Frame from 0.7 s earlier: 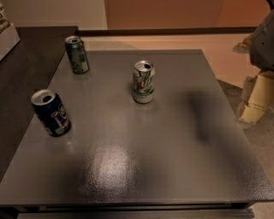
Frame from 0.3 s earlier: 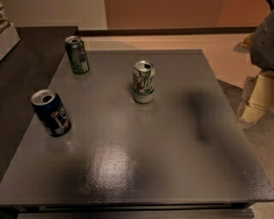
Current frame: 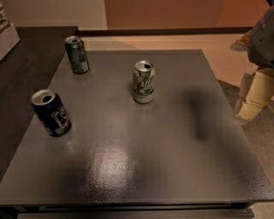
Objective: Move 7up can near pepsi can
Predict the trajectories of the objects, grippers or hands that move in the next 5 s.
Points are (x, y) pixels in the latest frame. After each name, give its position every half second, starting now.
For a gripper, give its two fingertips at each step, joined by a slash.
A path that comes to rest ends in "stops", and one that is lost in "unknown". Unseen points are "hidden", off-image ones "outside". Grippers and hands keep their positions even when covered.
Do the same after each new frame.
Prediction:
white and green 7up can: (143, 82) (143, 82) (143, 82) (143, 82) (143, 82) (143, 82) (143, 82) (143, 82) (143, 82) (141, 81) (134, 83)
robot gripper: (239, 122)/(232, 47) (219, 113)/(218, 46) (198, 104)/(204, 43) (179, 95)/(190, 40) (165, 90)/(178, 38) (157, 91)/(169, 41) (152, 93)/(161, 47) (147, 90)/(154, 55) (143, 86)/(146, 62) (140, 85)/(143, 63) (134, 88)/(137, 63)

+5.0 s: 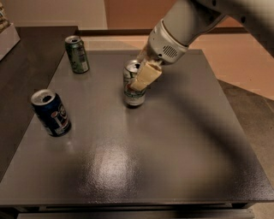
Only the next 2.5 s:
white and green 7up can: (134, 83) (119, 90) (104, 98) (95, 100) (89, 102) (89, 102)
robot gripper: (134, 88)/(137, 63) (120, 96)/(121, 69) (106, 104)/(105, 75) (95, 106)/(95, 76) (89, 107)/(88, 77) (89, 109)/(87, 78)

